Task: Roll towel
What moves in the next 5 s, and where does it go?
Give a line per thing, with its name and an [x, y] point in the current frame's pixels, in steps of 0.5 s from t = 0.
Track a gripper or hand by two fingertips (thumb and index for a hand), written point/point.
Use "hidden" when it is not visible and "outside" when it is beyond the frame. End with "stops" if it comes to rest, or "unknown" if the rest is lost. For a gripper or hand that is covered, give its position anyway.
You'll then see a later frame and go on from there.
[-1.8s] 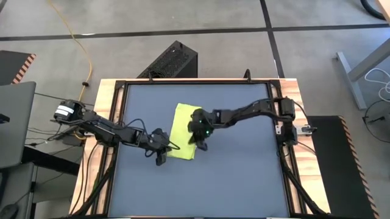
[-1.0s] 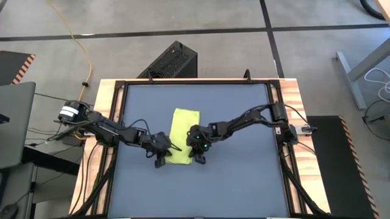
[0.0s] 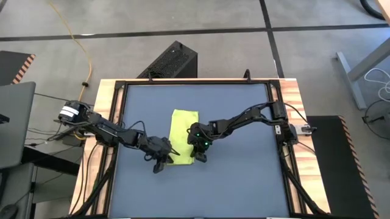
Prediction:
human hand: outside outside [348, 132]/[345, 138] [359, 106]/[358, 113] [324, 70]/[323, 77] [289, 49]/[289, 55] [254, 27]/[255, 34] [222, 12]/[226, 18] outside outside outside
robot's right gripper: [194, 157]/[194, 157] [194, 157]/[194, 157] [194, 157]/[194, 156] [193, 156]/[193, 155] [189, 156]/[189, 156] [197, 160]/[197, 160] [197, 162]/[197, 162] [197, 168]/[196, 167] [195, 167]/[194, 161] [198, 167]/[195, 159] [202, 164]/[201, 160]

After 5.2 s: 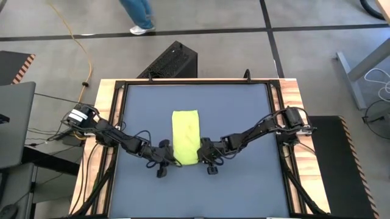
yellow-green towel: [186, 138] [190, 147] [192, 150] [192, 150] [192, 150] [192, 151] [193, 151] [194, 151] [197, 150] [198, 148] [198, 145]
robot's left gripper: [173, 164]/[173, 164] [169, 176]/[169, 176] [176, 177]/[176, 177] [180, 172]/[179, 174] [179, 172]/[175, 179] [185, 175]/[182, 180] [182, 177]/[182, 177] [182, 173]/[182, 173] [180, 173]/[180, 173] [180, 172]/[180, 172] [182, 168]/[182, 168]
robot's right gripper: [201, 163]/[201, 162] [205, 175]/[205, 175] [205, 175]/[205, 175] [205, 175]/[205, 175] [204, 175]/[205, 175] [204, 176]/[205, 176] [204, 176]/[205, 176] [206, 178]/[206, 178] [205, 178]/[206, 177] [208, 175]/[210, 174] [208, 171]/[210, 169]

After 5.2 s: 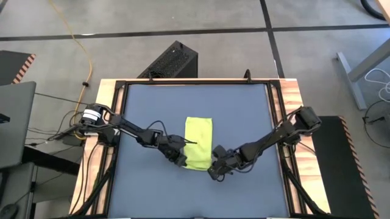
robot's left gripper: [182, 166]/[182, 166] [184, 162]/[184, 162] [184, 162]/[184, 162] [184, 162]/[184, 162] [184, 163]/[184, 163] [184, 164]/[184, 164] [182, 165]/[183, 166] [181, 160]/[182, 162] [184, 168]/[183, 172] [184, 170]/[182, 174] [185, 167]/[182, 170]
robot's right gripper: [210, 167]/[212, 165] [209, 171]/[209, 167] [210, 177]/[208, 168] [209, 174]/[207, 165] [208, 172]/[207, 162] [207, 173]/[207, 166] [209, 173]/[209, 173] stops

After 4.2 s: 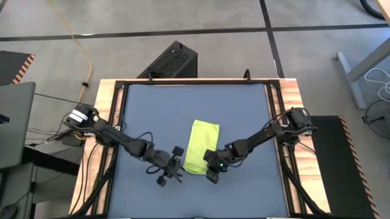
robot's left gripper: [186, 172]/[184, 176] [185, 167]/[182, 171] [189, 166]/[186, 170] [185, 167]/[185, 167] [179, 173]/[179, 173] [176, 175]/[175, 176] [180, 169]/[179, 172] [189, 173]/[185, 177] [188, 171]/[182, 175] [192, 168]/[186, 172] [185, 171]/[185, 171]

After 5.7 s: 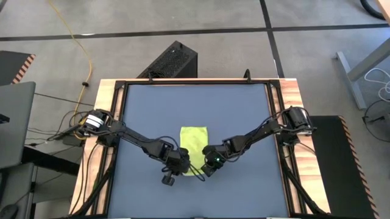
yellow-green towel: [194, 151] [193, 152] [194, 153] [193, 153] [194, 152] [194, 152] [194, 152] [194, 152] [197, 155] [200, 156] [200, 157]
robot's right gripper: [208, 173]/[208, 172] [209, 176]/[211, 174] [209, 178]/[212, 176] [209, 176]/[209, 171] [209, 179]/[206, 172] [206, 180]/[204, 172] [205, 180]/[203, 172] [206, 177]/[205, 175] [210, 181]/[210, 181] [211, 182]/[211, 182] [212, 179]/[212, 179]

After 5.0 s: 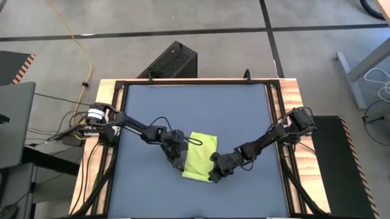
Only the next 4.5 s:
robot's left gripper: [180, 170]/[181, 171] [194, 160]/[193, 161] [192, 168]/[189, 172] [188, 173]/[183, 180] [186, 174]/[181, 180] [186, 171]/[182, 176] [186, 172]/[184, 175] [184, 174]/[183, 175] stops
robot's right gripper: [212, 179]/[212, 179] [212, 177]/[212, 177] [211, 175]/[211, 175] [211, 174]/[211, 174] [211, 174]/[211, 174] [210, 174]/[211, 174] [210, 174]/[210, 174] [210, 174]/[211, 174] [210, 174]/[211, 173] [215, 174]/[216, 171]

